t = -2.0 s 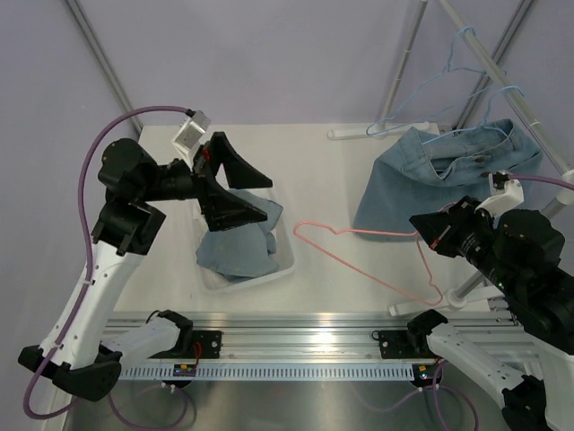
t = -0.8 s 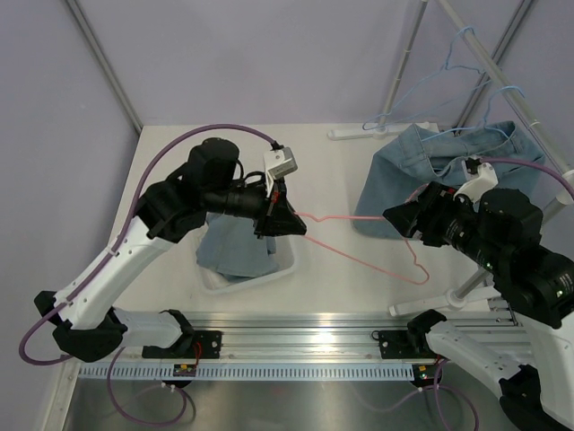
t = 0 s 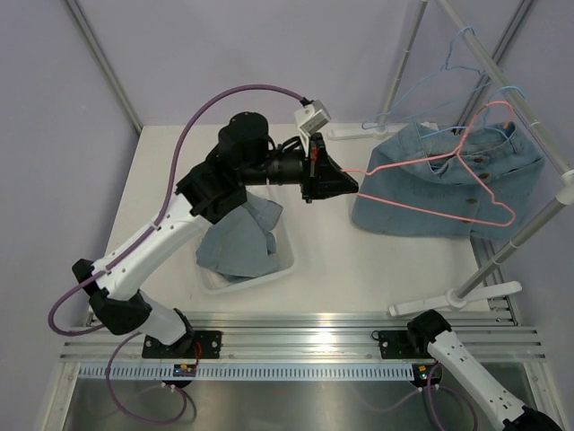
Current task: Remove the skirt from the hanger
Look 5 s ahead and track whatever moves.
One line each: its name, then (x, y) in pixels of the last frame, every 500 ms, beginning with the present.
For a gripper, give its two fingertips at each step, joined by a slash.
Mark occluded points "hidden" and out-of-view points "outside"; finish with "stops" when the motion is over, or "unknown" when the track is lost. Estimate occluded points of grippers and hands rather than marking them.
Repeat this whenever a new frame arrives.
pink wire hanger: (439, 180) (469, 184) (476, 193) (497, 196) (495, 191) stops
blue wire hanger: (461, 138) (461, 138) (461, 137) (461, 139) (462, 141) (462, 140) (459, 136) (458, 127) (460, 110) (435, 108) (387, 134)
denim skirt with buttons: (444, 183) (445, 184) (446, 184) (444, 183) (443, 184) (438, 182) (434, 179) (431, 175) (432, 168) (408, 170) (360, 193)
robot's left gripper: (358, 186)/(358, 187) (409, 187)/(410, 187) (403, 189)/(413, 206) (354, 147)/(365, 167) (369, 145)/(374, 162) (388, 151)/(394, 169) (405, 171)/(406, 172) (404, 162)/(404, 163) (406, 147)/(406, 147) (380, 142)/(381, 143) (325, 168)/(325, 169)
robot's right gripper: outside outside outside outside outside/(572, 277) outside/(567, 279) outside/(559, 281) outside/(555, 280) (572, 297)/(553, 279) (533, 264)/(528, 258) (430, 200)/(447, 209)

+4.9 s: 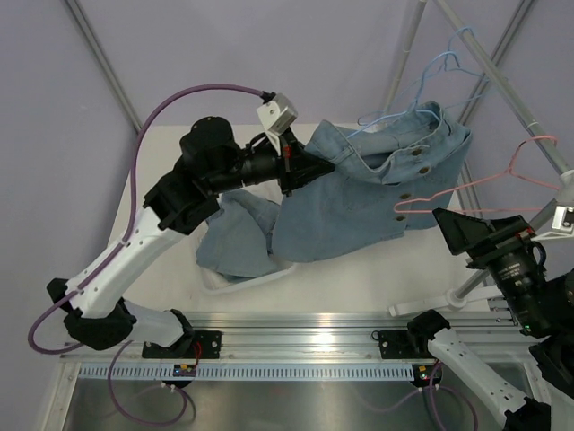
pink wire hanger: (496, 189) (500, 190) (498, 191) (499, 193) stops
blue wire hanger: (393, 127) (361, 157) (325, 188) (324, 192) (328, 198) (329, 201) (330, 212) (346, 204) (353, 212) (384, 260) (404, 313)
denim skirt with buttons: (369, 189) (330, 213) (292, 242) (289, 250) (291, 253) (289, 255) (290, 259) (331, 251) (344, 257) (373, 297) (395, 342)
robot's left gripper: (334, 164)/(334, 165) (298, 194)/(298, 195) (279, 218)/(279, 219) (278, 223)/(279, 224) (283, 228)/(283, 228) (283, 229)/(284, 230) (271, 216)/(288, 235) (279, 241)/(290, 263) (278, 239)/(289, 262) (266, 215)/(283, 246) (282, 254)/(276, 296)
robot's right gripper: (438, 208)/(453, 216) (411, 181)/(429, 188) (365, 164)/(382, 171) (338, 166)/(359, 172) (333, 169)/(348, 173) (340, 175)/(343, 176) (343, 190)/(344, 190) (355, 184)/(357, 184) (356, 186)/(357, 186) (386, 222)/(387, 222) (418, 285)/(418, 284)

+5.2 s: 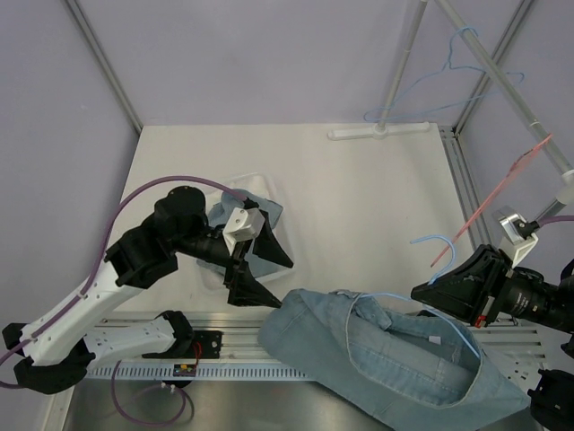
blue wire hanger: (399, 330) (406, 328) (413, 316) (425, 298) (441, 284) (454, 262) (445, 227) (438, 207) (443, 213) (441, 223) (436, 228)
denim skirt with buttons: (395, 357) (395, 352) (386, 332) (374, 306) (371, 304) (356, 302) (316, 297) (284, 268) (255, 193) (229, 135) (236, 154)
robot's left gripper: (293, 267)/(282, 304) (293, 288)/(286, 306) (297, 271)/(297, 272) (294, 238)/(294, 239) (293, 237)/(293, 237) (283, 234)/(283, 234) (285, 238)/(286, 238) (274, 233)/(275, 233) (251, 100)/(251, 101) (187, 55)/(188, 55) (208, 82)/(208, 82)
robot's right gripper: (412, 287)/(412, 286) (419, 282)/(418, 281) (436, 285)/(435, 284) (454, 284)/(454, 283) (476, 286)/(476, 286) (563, 313)/(562, 312) (491, 247)/(491, 246) (469, 208)/(469, 207) (500, 230)/(500, 229) (478, 231)/(478, 230) (469, 232)/(469, 231)

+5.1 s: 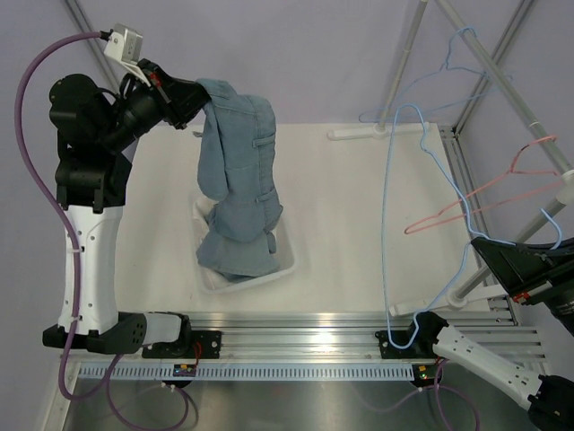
blue wire hanger: (435, 229) (443, 233) (439, 233) (435, 236) (432, 238) (425, 237) (405, 217) (378, 203) (370, 200) stops
denim skirt with buttons: (239, 160) (231, 179) (237, 198) (241, 210) (245, 221) (245, 226) stops
robot's left gripper: (212, 85)/(212, 86) (198, 114)/(199, 115) (204, 154)/(204, 154) (221, 192)/(221, 192) (224, 218)/(230, 208) (200, 212)/(216, 194) (191, 186)/(207, 169) (269, 177)/(294, 195) (307, 229)/(335, 264) (326, 253)/(351, 290) (325, 250)/(350, 283)
robot's right gripper: (475, 235)/(475, 234) (485, 241)/(485, 240) (478, 241)/(479, 240) (470, 240)/(470, 239) (469, 241)/(469, 241) (463, 240)/(463, 240) (436, 219)/(437, 219) (406, 192)/(407, 193) (395, 191)/(396, 192) stops

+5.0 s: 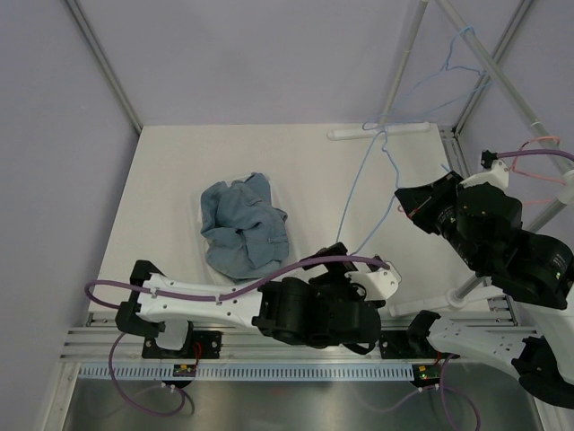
blue wire hanger: (372, 199) (371, 200) (367, 203) (342, 178) (355, 195) (400, 164) (445, 148) (462, 150) (462, 151) (476, 159) (469, 160)
robot's left gripper: (325, 250)/(350, 283) (314, 243)/(339, 268) (325, 251)/(326, 251) (300, 232)/(300, 232) (311, 224)/(312, 225) (350, 185)/(351, 185) (386, 164)/(386, 164) (409, 175)/(410, 175) (404, 172)/(406, 174) (385, 164)/(410, 185) (307, 159)/(335, 176)
robot's right gripper: (400, 191)/(401, 192) (401, 193)/(401, 193) (395, 190)/(397, 191) (398, 200)/(418, 212) (381, 256)/(381, 256) (377, 272)/(377, 272) (378, 274)/(378, 274) (381, 276)/(381, 276) (379, 275)/(379, 275) (379, 275)/(379, 275) (370, 270)/(371, 270)

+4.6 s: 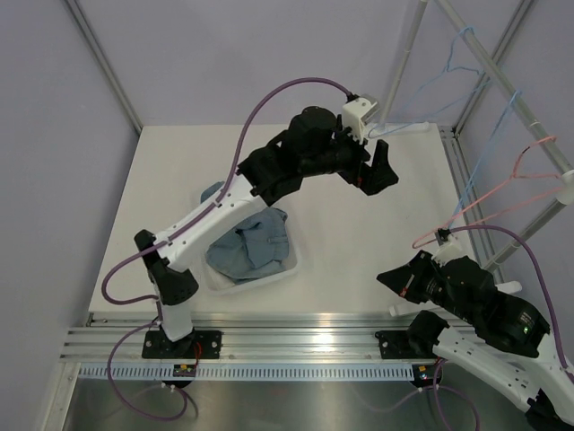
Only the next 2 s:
blue wire hanger: (482, 162) (464, 160) (483, 153) (470, 149) (473, 157)
robot's left gripper: (370, 157)/(397, 177) (291, 173)/(319, 189) (248, 215)/(274, 222) (263, 248)/(280, 252) (270, 258)/(280, 260)
robot's right gripper: (380, 275)/(380, 275) (360, 264)/(364, 265) (316, 232)/(343, 236) (326, 235)/(355, 242) (341, 245)/(369, 254)

